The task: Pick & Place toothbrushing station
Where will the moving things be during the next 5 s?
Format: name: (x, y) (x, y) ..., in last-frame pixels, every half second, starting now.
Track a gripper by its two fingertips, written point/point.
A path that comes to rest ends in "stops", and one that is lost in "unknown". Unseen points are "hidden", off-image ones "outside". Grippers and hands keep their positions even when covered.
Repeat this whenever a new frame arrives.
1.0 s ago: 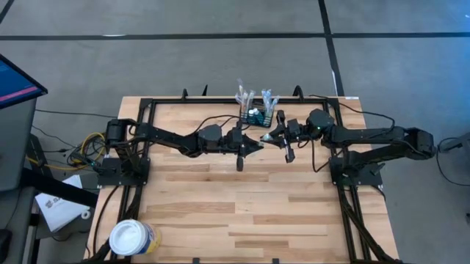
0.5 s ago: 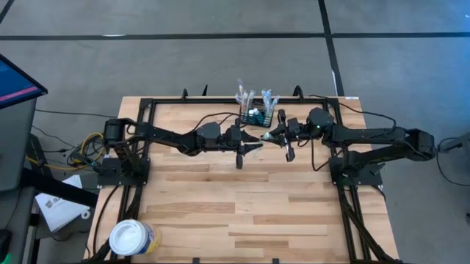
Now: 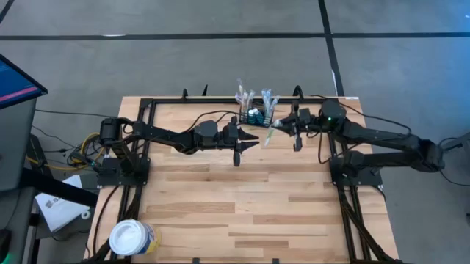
wrapped green toothbrush: (270, 134) (275, 120) (279, 105) (280, 96) (275, 98) (273, 101) (271, 104) stops
robot's right gripper: (270, 125)/(270, 125) (281, 102)/(281, 102) (284, 89)/(284, 89) (283, 84)/(283, 84) (278, 86)/(278, 86) (275, 89)/(275, 89) (272, 94)/(272, 94) (271, 96)/(272, 95) stops

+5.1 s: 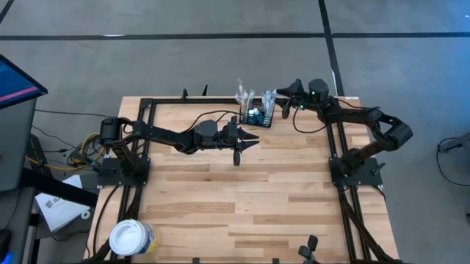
robot's left gripper: (259, 138)/(259, 142) (259, 138)/(259, 142) (241, 136)/(242, 140) (215, 137)/(215, 141) (197, 139)/(197, 143) (185, 143)/(185, 147) stops
robot's right gripper: (270, 97)/(273, 91) (276, 95)/(280, 88) (280, 124)/(280, 118) (282, 151)/(281, 146) (280, 159)/(279, 154) (282, 165)/(282, 160) (282, 165)/(282, 160) (288, 162)/(288, 157) stops

